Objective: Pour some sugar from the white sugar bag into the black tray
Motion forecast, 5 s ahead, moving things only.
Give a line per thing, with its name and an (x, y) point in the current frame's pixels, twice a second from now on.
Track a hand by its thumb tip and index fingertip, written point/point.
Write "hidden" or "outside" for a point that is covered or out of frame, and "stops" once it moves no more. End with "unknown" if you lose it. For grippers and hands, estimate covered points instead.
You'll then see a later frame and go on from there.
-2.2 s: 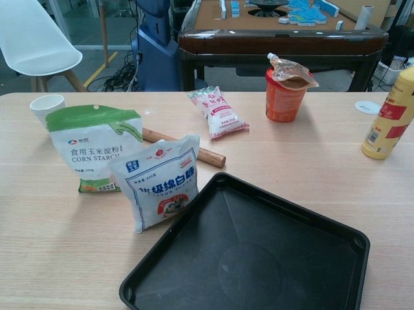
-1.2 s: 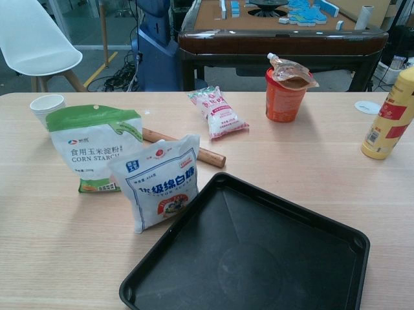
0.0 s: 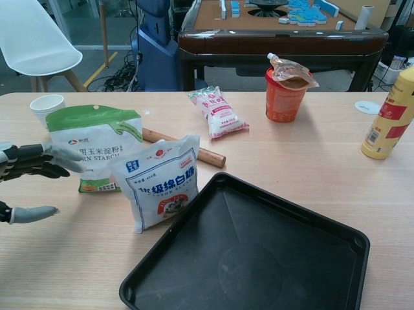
white sugar bag: (160, 183) (160, 183) (160, 183) (162, 185) (162, 185) (160, 183) (151, 163) (160, 161) (183, 189) (177, 190) (164, 183)
five-fingered robot hand: (58, 211)/(83, 158) (101, 211)/(124, 158) (135, 210)/(154, 159) (159, 207)/(173, 160) (166, 212)/(180, 167) (166, 204)/(170, 169) (154, 186)/(164, 149) (156, 182)/(179, 144) (172, 193)/(203, 165) (170, 192)/(196, 170) (162, 187)/(181, 171)

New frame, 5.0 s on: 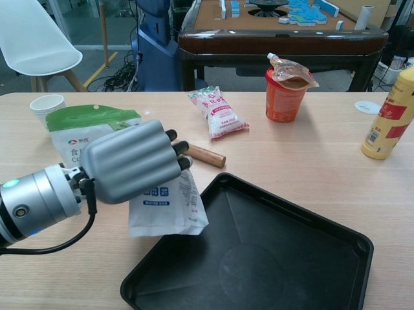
white sugar bag: (164, 183) (148, 180) (155, 195) (176, 186) (166, 162) (146, 165) (143, 173) (151, 175) (151, 183) (152, 189) (156, 194)
five-fingered robot hand: (162, 187)/(181, 171) (152, 185)/(173, 171) (159, 198)/(182, 185) (167, 191)/(190, 170) (157, 180)/(167, 146) (144, 184)/(151, 147) (143, 192)/(148, 154) (152, 195)/(154, 158) (150, 201)/(161, 156) (149, 208)/(166, 158) (149, 215)/(171, 160)

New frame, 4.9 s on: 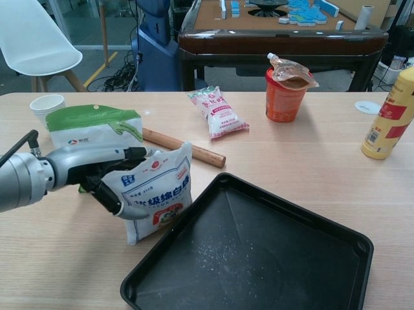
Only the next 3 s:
white sugar bag: (155, 193) (160, 197) (159, 196) (160, 197) stops
five-fingered robot hand: (149, 214)/(171, 160) (148, 219)/(170, 160) (142, 206)/(167, 149) (139, 174)/(168, 116) (113, 120)/(136, 61) (43, 72)/(54, 3) outside

